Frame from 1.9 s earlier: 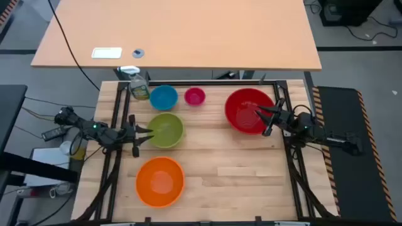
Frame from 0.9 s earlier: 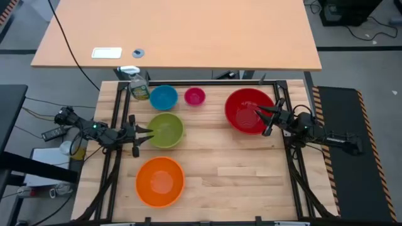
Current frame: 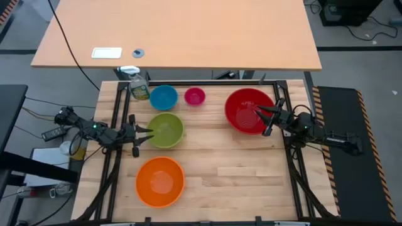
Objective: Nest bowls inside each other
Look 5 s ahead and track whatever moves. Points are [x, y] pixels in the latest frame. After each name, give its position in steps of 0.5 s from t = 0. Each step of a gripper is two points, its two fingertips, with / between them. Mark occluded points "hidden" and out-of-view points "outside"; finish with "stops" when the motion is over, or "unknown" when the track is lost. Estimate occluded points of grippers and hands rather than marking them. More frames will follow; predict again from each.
orange bowl: [160, 182] [160, 182] [160, 182] [160, 182] [160, 182] [160, 182] [160, 182] [160, 182] [162, 181] [163, 180] [171, 183]
robot's left gripper: [153, 131]/[154, 136] [148, 123]/[149, 128] [145, 117]/[144, 120] [138, 111]/[136, 112] [136, 108]/[134, 110] [138, 109]/[138, 112] [144, 115]/[144, 118] [144, 115]/[144, 118] [144, 116]/[145, 119] [148, 119]/[149, 122] [149, 121]/[150, 124]
robot's right gripper: [255, 110]/[257, 106] [255, 110]/[257, 106] [257, 108]/[259, 104] [257, 110]/[258, 105] [215, 108]/[215, 103] [189, 125]/[189, 121] [175, 153]/[176, 150] [176, 168]/[178, 164] [177, 171]/[182, 163] [178, 169]/[183, 160] [182, 162]/[183, 159]

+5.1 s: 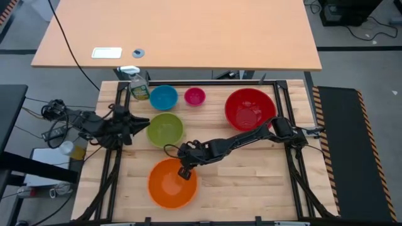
orange bowl: [173, 183] [178, 171] [183, 148] [207, 122] [235, 111] [243, 112] [250, 114] stops
robot's left gripper: [149, 120]/[150, 123] [150, 120]/[150, 122] [152, 115]/[153, 118] [155, 113]/[157, 116] [160, 112]/[163, 115] [162, 110]/[165, 113] [163, 110]/[166, 113] [162, 113]/[166, 116] [164, 123]/[166, 128] [166, 126]/[169, 130] [163, 134]/[166, 137]
robot's right gripper: [181, 161]/[182, 160] [186, 150]/[186, 150] [191, 130]/[192, 129] [219, 101]/[220, 100] [249, 93]/[250, 92] [265, 99]/[266, 98] [264, 106]/[266, 105] [262, 105]/[269, 102] [257, 91]/[266, 87] [243, 97]/[250, 92] [212, 112]/[216, 106]

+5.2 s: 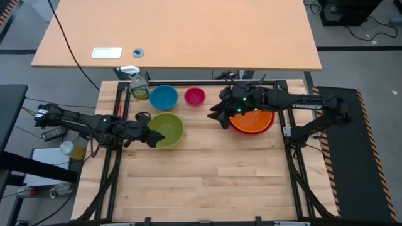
green bowl: [165, 130] [165, 130] [165, 130] [165, 130] [166, 131] [173, 131] [182, 131] [189, 126] [192, 122] [196, 124] [200, 126]
robot's left gripper: [161, 135]/[165, 137] [151, 128]/[157, 130] [144, 124]/[150, 127] [144, 123]/[152, 126] [149, 128]/[154, 130] [160, 128]/[160, 128] [171, 126]/[171, 126] [179, 121]/[179, 121] [182, 119]/[182, 119] [183, 118]/[186, 119] [183, 115]/[190, 118]
robot's right gripper: [208, 116]/[210, 110] [208, 124]/[210, 118] [207, 125]/[209, 119] [206, 126]/[209, 120] [206, 127]/[209, 121] [210, 127]/[212, 121] [206, 120]/[211, 115] [201, 119]/[206, 113] [203, 116]/[207, 111] [208, 112]/[209, 111] [208, 113]/[209, 112]

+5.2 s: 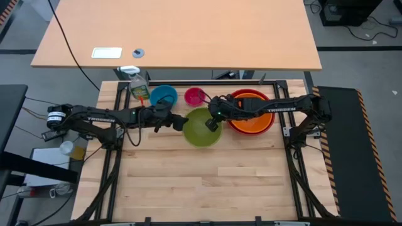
green bowl: [202, 127] [207, 111] [233, 100] [242, 105] [248, 113] stops
robot's left gripper: [181, 116]/[188, 118] [171, 106]/[177, 109] [165, 111]/[171, 115] [166, 109]/[172, 111] [166, 108]/[172, 110] [166, 108]/[172, 110] [166, 109]/[172, 110] [166, 109]/[172, 111] [165, 108]/[171, 109] [164, 105]/[170, 106] [171, 109]/[177, 115]
robot's right gripper: [211, 112]/[212, 111] [216, 99]/[217, 98] [246, 88]/[247, 87] [263, 103]/[263, 102] [262, 108]/[263, 108] [262, 110]/[264, 110] [258, 112]/[266, 111] [261, 105]/[273, 102] [255, 98]/[266, 93] [249, 105]/[258, 97] [238, 101]/[244, 93]

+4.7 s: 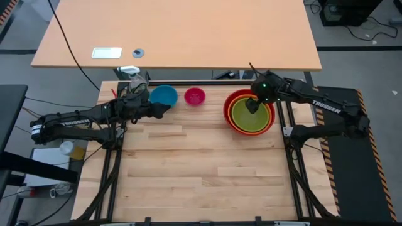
blue bowl: [164, 97] [164, 97] [164, 97] [164, 97] [164, 97] [164, 97] [163, 100] [176, 105] [198, 111] [216, 110] [235, 105]
robot's left gripper: [164, 104]/[170, 105] [174, 110]/[180, 115] [171, 103]/[177, 110] [165, 97]/[170, 103] [168, 101]/[171, 109] [167, 106]/[170, 115] [168, 112]/[169, 114] [170, 116]/[170, 116] [190, 123]/[190, 123] [209, 124]/[209, 124] [228, 118]/[228, 118]
robot's right gripper: [245, 102]/[253, 95] [234, 99]/[239, 91] [223, 95]/[228, 88] [222, 92]/[228, 85] [222, 92]/[228, 84] [221, 94]/[226, 86] [219, 95]/[224, 88] [218, 97]/[224, 91] [216, 102]/[221, 96] [242, 91]/[249, 87] [253, 88]/[260, 85]

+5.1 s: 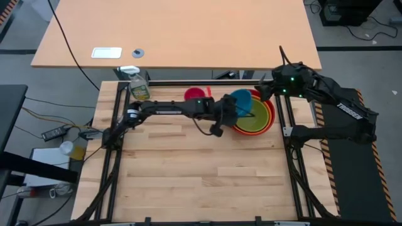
blue bowl: [239, 104] [240, 106] [242, 109] [241, 109] [245, 119] stops
robot's left gripper: [232, 116]/[232, 116] [242, 119]/[242, 119] [240, 121]/[240, 122] [236, 121]/[236, 122] [238, 120]/[236, 127] [232, 115]/[232, 122] [218, 115]/[218, 122] [218, 124]/[219, 131] [204, 108]/[206, 114] [195, 109]/[196, 116] [193, 101]/[193, 108]
robot's right gripper: [254, 87]/[261, 84] [257, 86]/[264, 83] [257, 85]/[264, 82] [257, 84]/[264, 81] [258, 90]/[265, 87] [261, 93]/[269, 90] [253, 121]/[257, 115] [247, 129]/[250, 122] [243, 116]/[247, 109] [239, 112]/[244, 106] [238, 113]/[244, 108]

